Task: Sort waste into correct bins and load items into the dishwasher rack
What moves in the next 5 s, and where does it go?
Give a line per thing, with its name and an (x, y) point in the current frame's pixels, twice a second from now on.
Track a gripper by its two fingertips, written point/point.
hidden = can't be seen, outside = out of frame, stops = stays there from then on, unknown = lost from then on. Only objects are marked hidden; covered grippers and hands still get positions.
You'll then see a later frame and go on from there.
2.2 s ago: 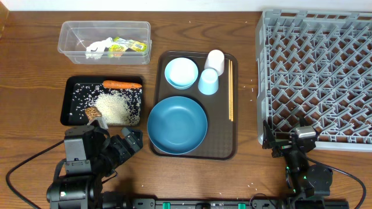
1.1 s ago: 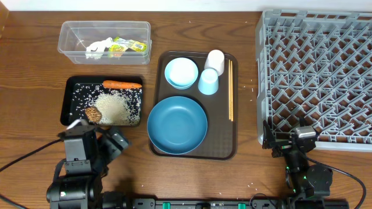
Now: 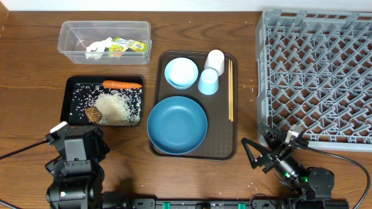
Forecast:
robot's right gripper: (244, 137)/(257, 125) (252, 141)/(262, 120) (247, 99)/(259, 81) (189, 106)/(210, 94) (174, 122)/(199, 110) (177, 118)/(203, 110) (149, 149)/(167, 128) (149, 151)/(162, 134) (154, 159)/(163, 146) (155, 155)/(161, 147) (159, 148)/(159, 148)

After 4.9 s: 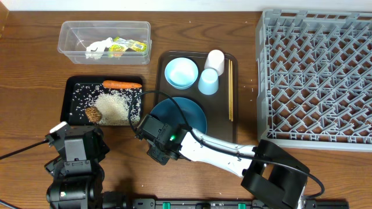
large dark blue bowl: (177, 126) (177, 123) (178, 118) (178, 118) (178, 118) (179, 118) (179, 116) (201, 94) (258, 65) (303, 41) (305, 30)
robot's right gripper: (158, 149)/(159, 147) (159, 142)/(159, 142) (171, 104)/(171, 104) (166, 111)/(174, 103) (158, 145)/(164, 136) (162, 144)/(167, 137) (163, 134)/(163, 134) (164, 117)/(164, 117) (249, 59)/(249, 59) (291, 31)/(291, 31) (296, 18)/(296, 18)

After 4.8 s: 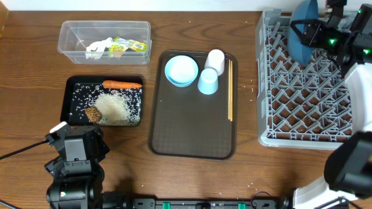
large dark blue bowl: (303, 31) (307, 29) (310, 28) (311, 27) (309, 28) (307, 29) (317, 38) (329, 47) (325, 69) stops
robot's right gripper: (292, 22)/(292, 22) (302, 19)/(302, 19) (308, 22)/(308, 22) (297, 20)/(297, 20) (299, 19)/(299, 19) (303, 24)/(303, 24) (320, 34)/(321, 35) (336, 39)/(349, 53) (346, 28)/(364, 40) (245, 37)/(265, 38) (198, 70)/(219, 67)

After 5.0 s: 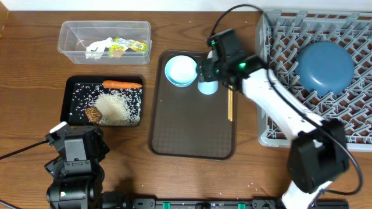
light blue cup: (208, 82) (208, 82) (208, 82) (209, 81) (211, 78) (212, 75) hidden (360, 96) stops
robot's right gripper: (198, 70)/(219, 67) (200, 75)/(222, 73) (199, 77)/(220, 75) (200, 79)/(217, 77) (203, 79)/(217, 78) (235, 54)/(252, 55) (351, 54)/(367, 65) outside outside (284, 28)/(310, 34) (215, 55)/(241, 51)

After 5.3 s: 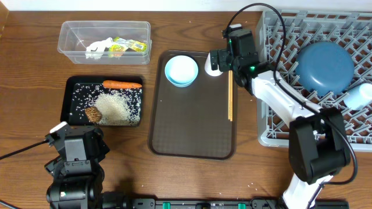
pale pink cup: (215, 63) (215, 63) (215, 63) (214, 63) hidden hidden hidden (367, 46) stops
robot's right gripper: (212, 54)/(237, 49) (202, 61)/(226, 55) (207, 60)/(224, 56) (209, 60)/(223, 57) (225, 38)/(240, 37) (333, 31)/(350, 37) outside outside (363, 47)/outside (361, 44)/outside (371, 33)/outside

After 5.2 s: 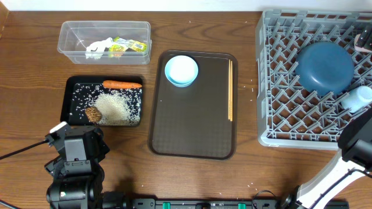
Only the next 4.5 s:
pale pink cup: (366, 43) (366, 43) (365, 42) (371, 37) hidden (371, 44) (371, 44) hidden hidden hidden
robot's right gripper: (367, 37)/outside (368, 43)/outside (363, 45)/outside (366, 54)/(366, 54) outside outside outside outside outside outside

